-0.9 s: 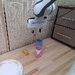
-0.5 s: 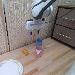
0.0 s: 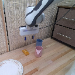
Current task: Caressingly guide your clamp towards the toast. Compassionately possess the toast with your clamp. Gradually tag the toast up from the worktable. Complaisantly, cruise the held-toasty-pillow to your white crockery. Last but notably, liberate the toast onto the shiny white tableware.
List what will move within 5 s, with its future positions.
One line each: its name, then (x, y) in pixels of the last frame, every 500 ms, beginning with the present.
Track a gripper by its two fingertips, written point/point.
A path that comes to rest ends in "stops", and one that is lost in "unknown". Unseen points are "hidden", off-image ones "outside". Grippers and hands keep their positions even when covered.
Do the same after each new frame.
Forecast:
orange toy toast: (26, 52) (26, 52) (26, 52) (26, 52) (25, 52) (24, 51) (21, 46) (17, 43) (12, 48) (9, 62) (8, 69)
gripper: (32, 38)/(26, 39) (28, 44)/(21, 45) (27, 48)/(21, 50) (28, 51)/(22, 53) (28, 52)/(22, 54) (26, 52)/(22, 54) (23, 46)/(18, 47) (19, 40)/(14, 41) (14, 45)/(9, 47) (10, 61)/(4, 64) (8, 69)/(1, 72)

